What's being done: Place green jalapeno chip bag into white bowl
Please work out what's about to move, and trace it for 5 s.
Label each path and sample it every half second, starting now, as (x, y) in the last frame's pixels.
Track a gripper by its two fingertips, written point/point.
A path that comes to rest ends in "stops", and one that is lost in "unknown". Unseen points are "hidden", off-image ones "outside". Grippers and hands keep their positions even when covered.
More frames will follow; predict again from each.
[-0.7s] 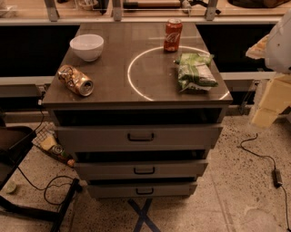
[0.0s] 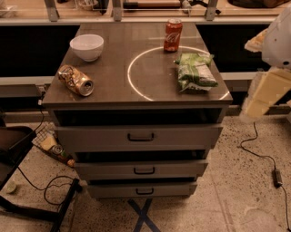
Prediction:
green jalapeno chip bag: (195, 72) (195, 72) (195, 72) (195, 72) (195, 72) (195, 72) (194, 71) (192, 70) (189, 68) stops
robot gripper: (246, 120)/(246, 47) (227, 87)/(249, 27) (214, 64)/(250, 14) (204, 56)/(246, 14) (196, 67)/(233, 34) (188, 77)/(221, 54) (182, 82)/(209, 65) (179, 83)/(198, 70) (184, 80)/(188, 73) stops

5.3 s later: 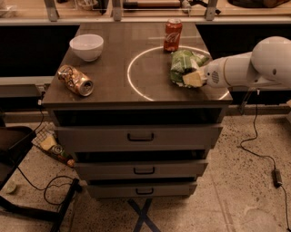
green jalapeno chip bag: (188, 68) (188, 68) (186, 53) (172, 13) (150, 2) (144, 3) (125, 5) (110, 10) (95, 15) (91, 19) (89, 22)
robot gripper: (183, 80)/(186, 74) (183, 80)/(186, 74) (181, 64)/(185, 58) (168, 22)/(171, 16) (148, 5)/(151, 0) (142, 6)/(144, 2) (123, 11)/(126, 5) (108, 17)/(111, 11) (94, 23)/(96, 17) (89, 26)/(92, 20) (87, 29)/(89, 23)

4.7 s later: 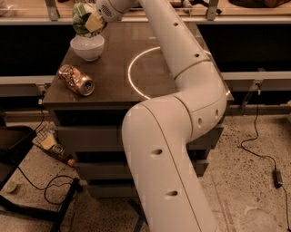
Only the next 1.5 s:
green jalapeno chip bag: (90, 20) (88, 22) (87, 25) (86, 26)
robot gripper: (88, 27)/(90, 21) (87, 29)/(89, 24) (85, 32)/(88, 26) (85, 33)/(87, 27)

